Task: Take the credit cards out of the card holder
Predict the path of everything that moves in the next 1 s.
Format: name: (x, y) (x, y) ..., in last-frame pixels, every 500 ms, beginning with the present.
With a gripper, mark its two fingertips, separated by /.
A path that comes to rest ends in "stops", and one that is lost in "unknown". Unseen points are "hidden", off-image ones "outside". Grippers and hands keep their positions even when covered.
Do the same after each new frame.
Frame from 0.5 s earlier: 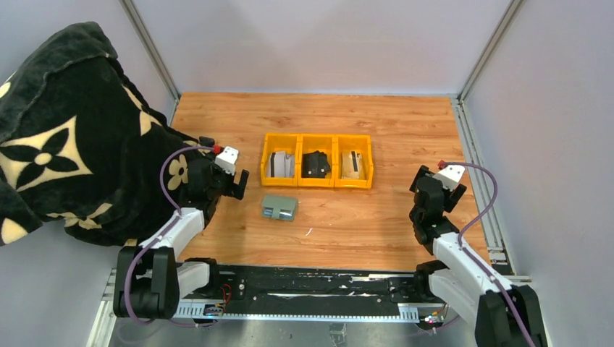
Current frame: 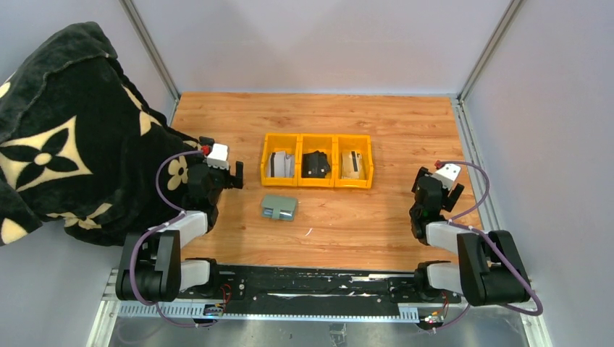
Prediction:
robot's right gripper: (429, 179)/(452, 190) (415, 179)/(440, 184) (411, 171)/(437, 175)

